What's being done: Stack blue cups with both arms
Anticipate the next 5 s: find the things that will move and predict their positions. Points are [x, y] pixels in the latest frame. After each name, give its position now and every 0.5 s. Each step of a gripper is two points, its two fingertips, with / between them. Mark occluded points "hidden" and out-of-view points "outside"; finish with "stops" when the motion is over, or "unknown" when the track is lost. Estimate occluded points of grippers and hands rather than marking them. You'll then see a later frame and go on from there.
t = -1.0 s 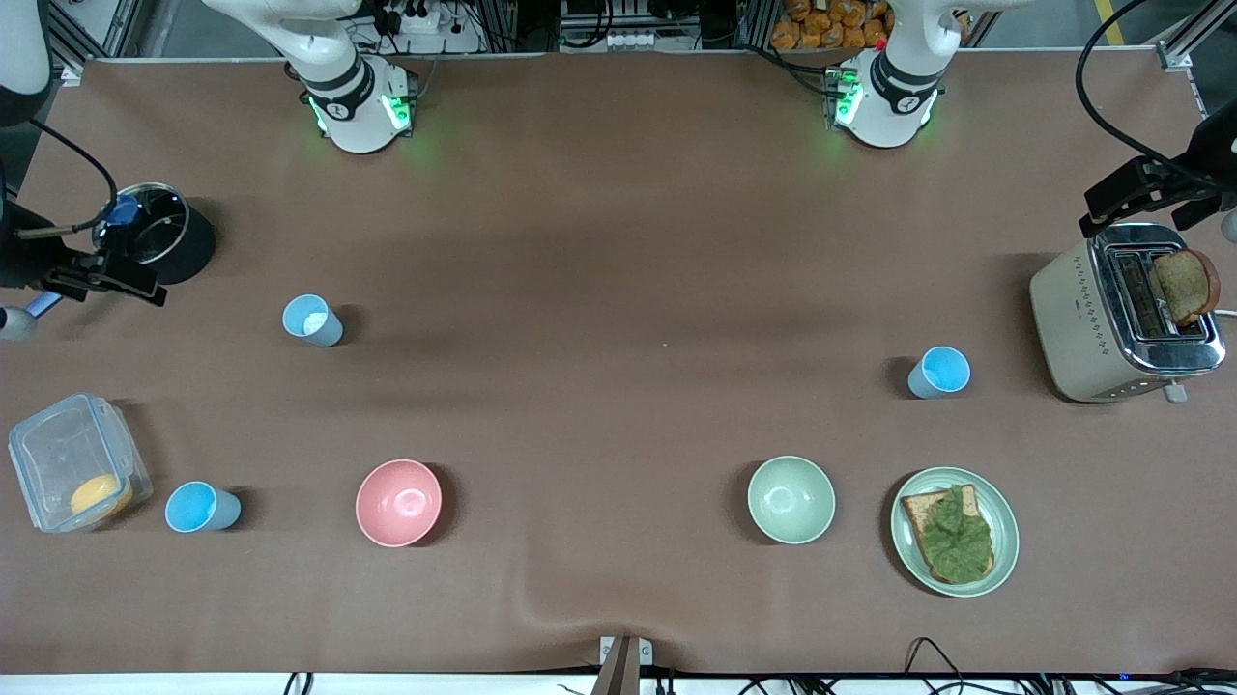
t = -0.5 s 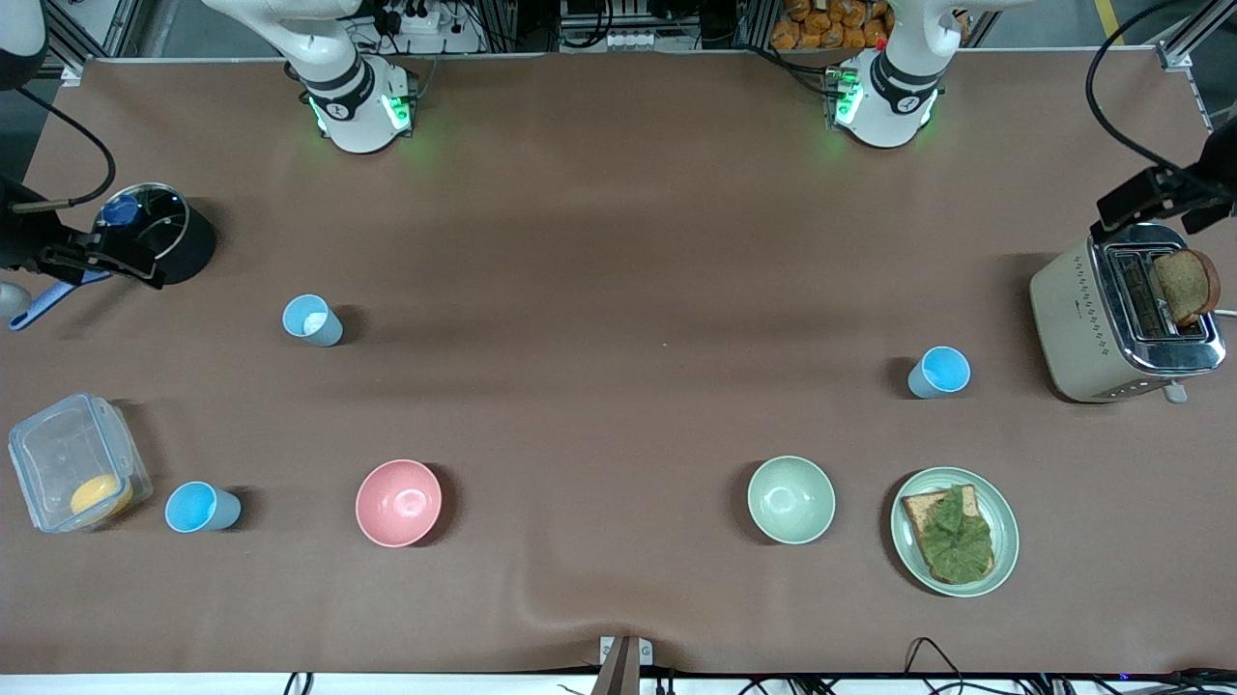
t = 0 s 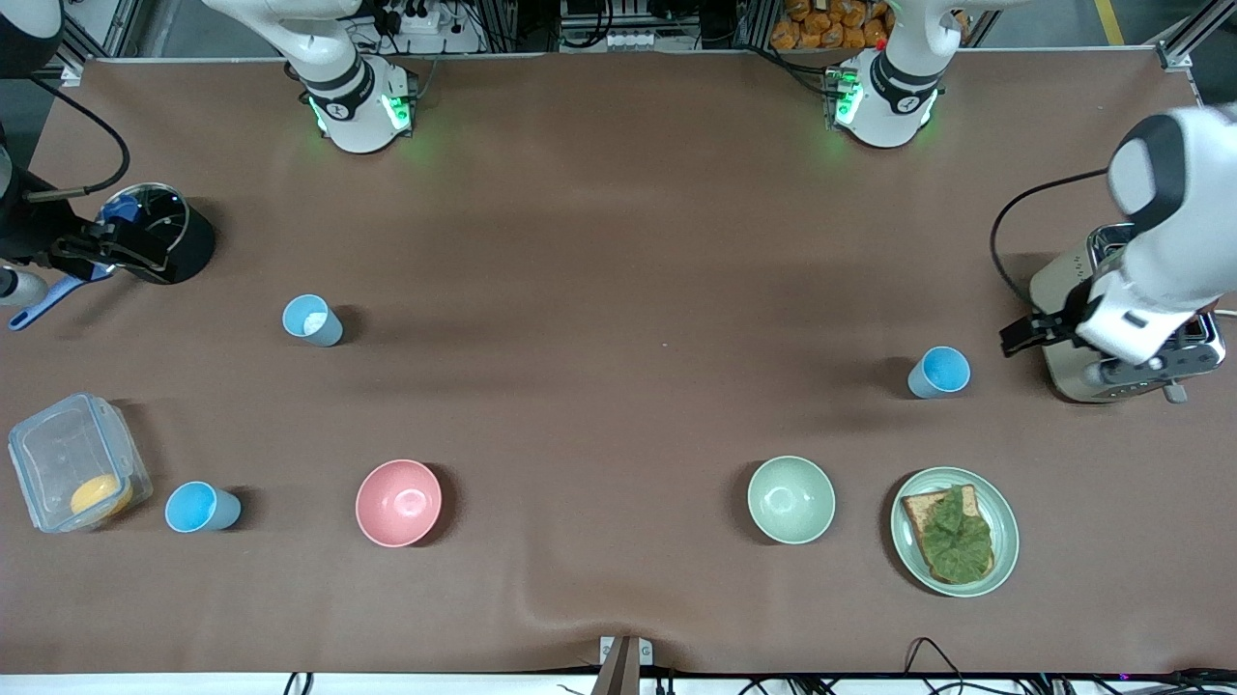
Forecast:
pale blue cup: [313, 320] [313, 320] [313, 320] [313, 320] [313, 320] [313, 320] [313, 320] [313, 320] [315, 320] [346, 321] [442, 328]
bright blue cup: [939, 373] [939, 373] [939, 373] [939, 373] [934, 379] [917, 398] [893, 399] [861, 396] [848, 391] [833, 388] [835, 387]
robot's left gripper: [1009, 353]/[1072, 343] [967, 372]/[1023, 363] [956, 380]/[1008, 370] [946, 374]/[991, 367] [949, 382]/[955, 381] [936, 403]/[938, 402] [905, 399]/[907, 399] [880, 399]/[881, 398] [867, 390]/[869, 389] [848, 385]/[850, 384] [853, 385]/[855, 384]
robot's right gripper: [95, 275]/[171, 276] [100, 275]/[176, 276] [103, 274]/[178, 276] [140, 304]/[209, 307] [206, 359]/[264, 359] [229, 355]/[281, 349] [240, 341]/[289, 333] [261, 334]/[306, 326] [282, 329]/[298, 326] [311, 319]/[312, 319] [438, 323]/[440, 323]

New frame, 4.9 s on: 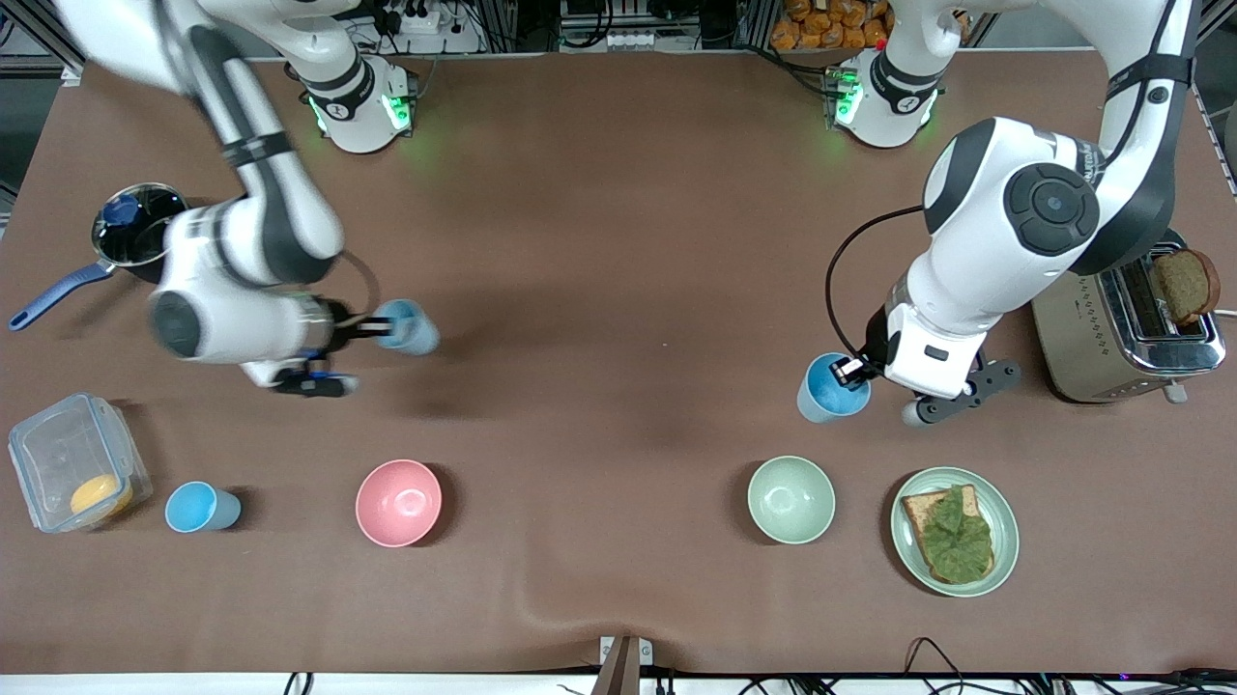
pale blue cup: [406, 326] [557, 332] [592, 339] stops
bright blue cup: [833, 388] [842, 383] [836, 379] [816, 375] [747, 360] [678, 350] [624, 344] [595, 338] stops
robot's left gripper: [849, 386]/[851, 385] [860, 381]/[862, 380] [855, 376]/[857, 376] [841, 374]/[843, 373] [768, 352]/[770, 351] [640, 353]/[641, 352] [612, 337]/[613, 337] [611, 327]/[612, 326] [602, 335]/[619, 324] [750, 392]/[809, 357] [941, 366]/[1012, 332]
robot's right gripper: [393, 325]/[395, 325] [545, 326]/[546, 327] [586, 332]/[588, 332] [582, 337]/[592, 340] [478, 335]/[526, 346] [320, 344]/[377, 353] [193, 317]/[253, 329] [121, 298]/[185, 306] [98, 278]/[167, 285] [96, 278]/[166, 284] [84, 278]/[156, 283]

